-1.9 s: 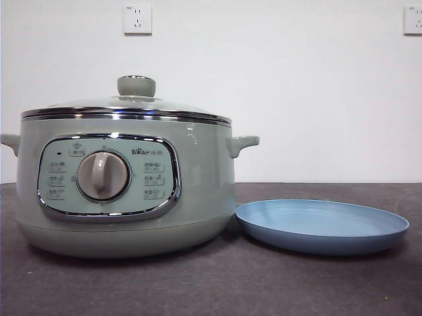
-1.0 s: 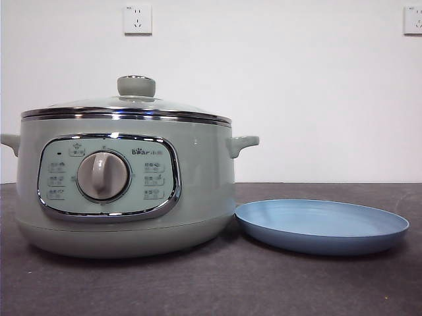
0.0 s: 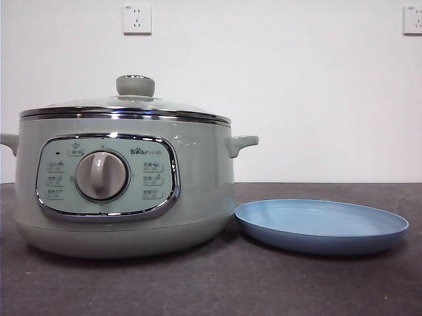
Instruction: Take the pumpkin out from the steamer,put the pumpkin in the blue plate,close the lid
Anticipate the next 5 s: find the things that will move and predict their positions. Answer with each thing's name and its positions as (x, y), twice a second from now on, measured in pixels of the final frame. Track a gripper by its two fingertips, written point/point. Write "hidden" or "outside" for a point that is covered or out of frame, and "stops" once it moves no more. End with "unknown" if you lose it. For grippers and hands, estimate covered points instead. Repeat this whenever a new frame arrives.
glass steamer lid: (127, 104) (127, 104) (127, 104) (127, 104) (127, 104) (127, 104) (127, 104) (127, 104) (127, 104) (123, 94) (101, 41)
left gripper: outside outside outside outside (29, 7)/(33, 0) (69, 15)/(86, 0) (111, 67)/(146, 49) (120, 96)/(164, 84) (123, 95)/(153, 91) (123, 95)/(154, 91) outside
right gripper: outside outside outside outside (411, 0)/(415, 3) (408, 0)/(412, 3) (408, 0)/(412, 3) (408, 0)/(412, 3) (408, 0)/(412, 3) (406, 1)/(410, 4) (398, 7)/(402, 10)

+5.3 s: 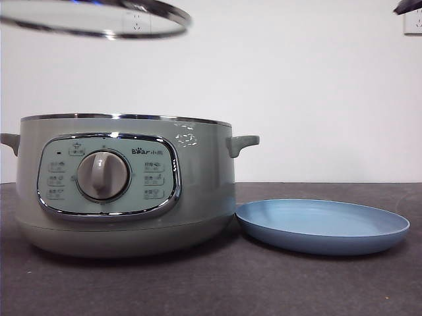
glass steamer lid: (87, 8) hidden hidden hidden hidden hidden hidden hidden hidden hidden (65, 3)
orange pumpkin: hidden hidden hidden hidden hidden (143, 137) (287, 22) (321, 116) (308, 188) (326, 207) (342, 209)
right gripper: (394, 11)/(398, 14) (314, 8)/(329, 28) (198, 2)/(243, 40) (136, 63)/(196, 90) (111, 156)/(171, 161) (118, 141)/(165, 137) (259, 18)/(307, 18) (292, 122)/(344, 116) (280, 192)/(327, 186) (292, 212)/(346, 204) (299, 198)/(363, 195)

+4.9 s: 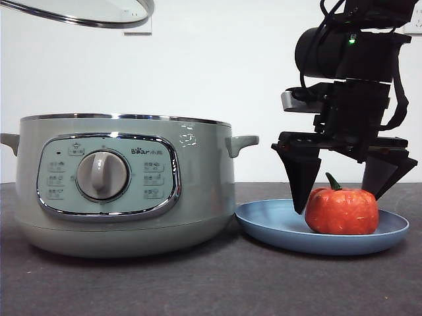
glass steamer lid: (61, 0) (81, 17) (100, 65) (127, 101) (127, 105) stops
left gripper: outside outside (92, 47)/(127, 43) (123, 94)/(154, 88) (120, 94)/(151, 89) (88, 74)/(123, 63) (55, 30)/(87, 10) outside outside outside outside
right gripper: (299, 213)/(363, 208) (301, 136)/(365, 141) (390, 0)/(404, 6) (417, 0)/(421, 5) (417, 0)/(421, 5) outside (398, 1)/(402, 5) outside (372, 11)/(376, 18) (382, 29)/(387, 36) (386, 35)/(392, 43)

